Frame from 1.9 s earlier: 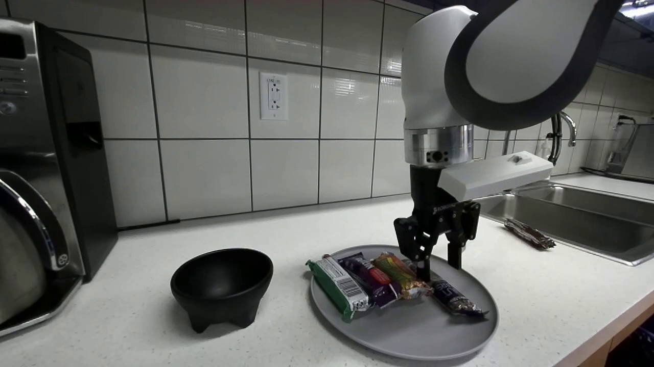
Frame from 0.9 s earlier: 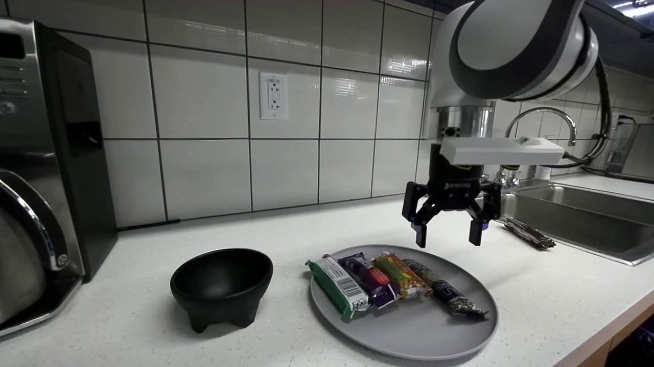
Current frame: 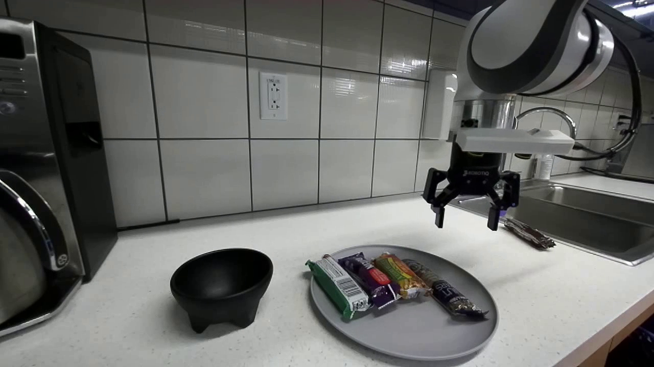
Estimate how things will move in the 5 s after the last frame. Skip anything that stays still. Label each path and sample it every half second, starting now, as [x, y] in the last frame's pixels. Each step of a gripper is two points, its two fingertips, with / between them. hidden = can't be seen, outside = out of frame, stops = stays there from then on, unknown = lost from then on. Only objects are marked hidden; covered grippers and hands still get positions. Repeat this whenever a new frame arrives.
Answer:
brown wrapped snack bar: [529, 233] [529, 233] [529, 233] [529, 233] [529, 233] [529, 233] [529, 233] [529, 233] [528, 233] [520, 230] [499, 221]
gripper: [489, 229]/[441, 228] [506, 219]/[459, 216] [523, 212]/[477, 209] [538, 214]/[493, 212] [546, 217]/[502, 215] [548, 223]/[505, 222] [550, 228]/[508, 227] [546, 232]/[508, 232] [530, 237]/[517, 237] [521, 234]/[515, 234] [498, 224]/[492, 224]

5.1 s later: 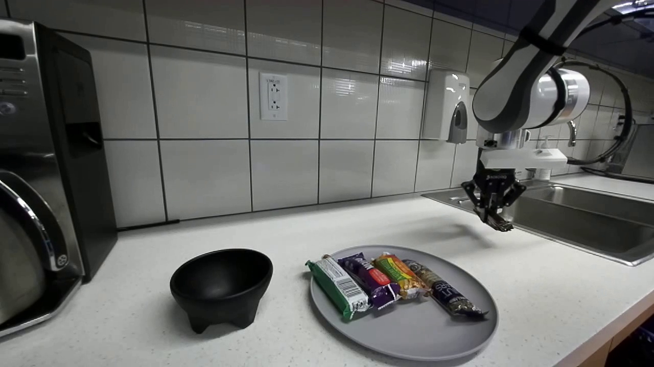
brown wrapped snack bar: [493, 218] [476, 212] [461, 208] [451, 209] [444, 214] [440, 221] [445, 229] [452, 237] [459, 247] [461, 253] [452, 274]
gripper: [492, 222]/[486, 222] [473, 215]/[467, 216] [458, 209]/[452, 210] [448, 211]/[441, 212] [442, 217]/[435, 218] [436, 224]/[429, 225] [440, 233]/[433, 235] [447, 239]/[441, 242] [455, 250]/[448, 252] [457, 254]/[450, 257] [466, 247]/[438, 260]

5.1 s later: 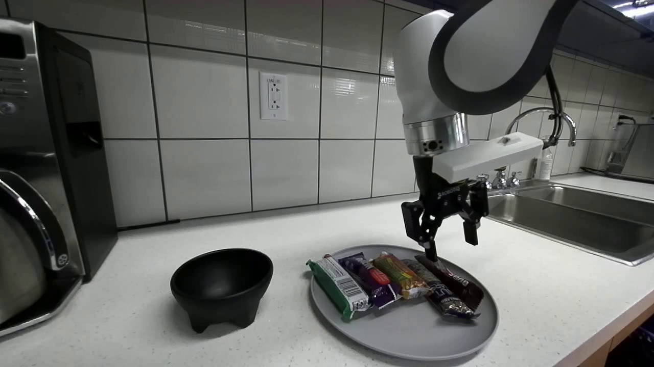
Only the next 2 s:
gripper: [468, 244]/[435, 259] [463, 232]/[423, 249] [459, 218]/[418, 233] [462, 206]/[421, 218] [462, 209]/[421, 222]

